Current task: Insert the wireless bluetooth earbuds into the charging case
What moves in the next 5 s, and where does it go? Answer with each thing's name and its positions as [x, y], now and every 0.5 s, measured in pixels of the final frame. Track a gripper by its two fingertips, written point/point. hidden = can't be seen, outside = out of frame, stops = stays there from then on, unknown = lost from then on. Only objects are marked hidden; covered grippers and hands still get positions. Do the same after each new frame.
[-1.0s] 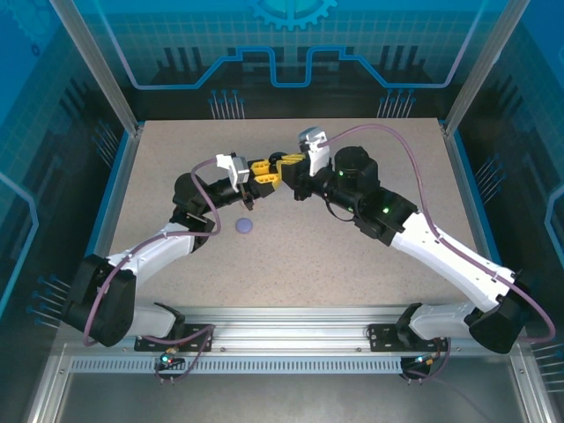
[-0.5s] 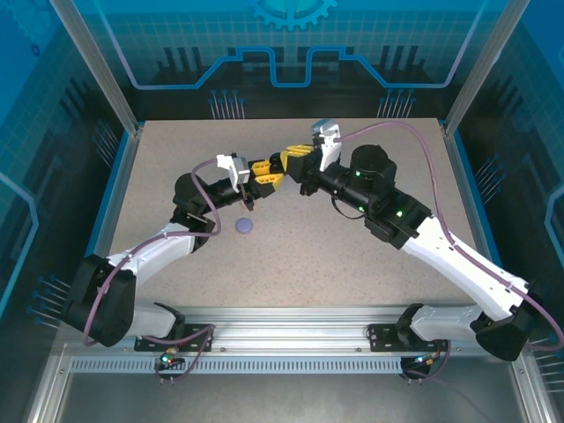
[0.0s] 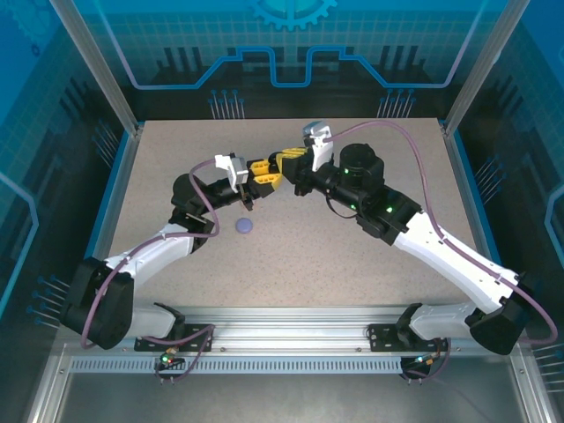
black round charging case: [279, 162] [279, 163] [279, 163] [280, 164] [281, 164] [283, 165] [285, 166] [286, 169] [288, 171] [295, 179] [304, 199]
robot's left gripper: [279, 167]/[281, 174] [279, 168]/[282, 174] [280, 169]/[282, 175] [280, 170]/[283, 176] [281, 169]/[283, 175] [283, 169]/[286, 175] [284, 170]/[287, 176] [286, 172]/[288, 178] [286, 170]/[288, 176] [296, 184]/[299, 188] [303, 205]/[307, 206]
robot's right gripper: [281, 156]/[283, 155] [283, 154]/[285, 153] [282, 157]/[284, 156] [280, 162]/[282, 161] [274, 164]/[290, 155] [290, 141]/[310, 135] [281, 127]/[286, 126] [280, 147]/[280, 147] [297, 159]/[311, 158] [336, 187]/[357, 190] [343, 202]/[364, 206]

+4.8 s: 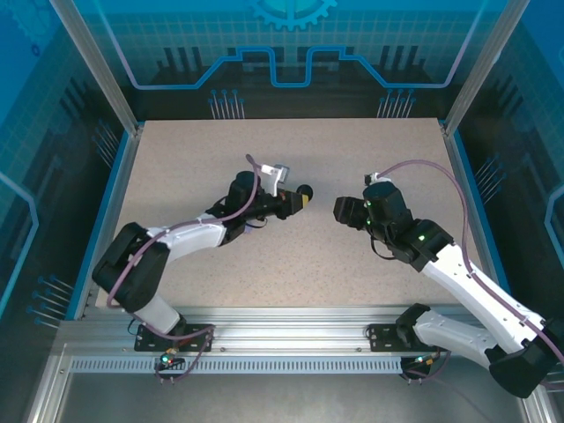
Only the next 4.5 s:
black round charging case: [304, 193] [305, 208] [300, 221] stops
robot's left gripper: [302, 198]/[306, 199] [303, 212]/[307, 212] [299, 226]/[303, 226] [292, 227]/[303, 226] [273, 207]/[293, 208] [233, 176]/[263, 186] [192, 197]/[225, 205] [194, 205]/[223, 211] [192, 199]/[220, 203] [186, 196]/[215, 197]
robot's right gripper: [341, 203]/[362, 206] [344, 201]/[366, 206] [346, 201]/[368, 205] [351, 205]/[375, 209] [359, 209]/[394, 215] [366, 204]/[404, 203] [368, 206]/[406, 201] [375, 204]/[409, 201] [366, 203]/[396, 200] [363, 199]/[392, 194]

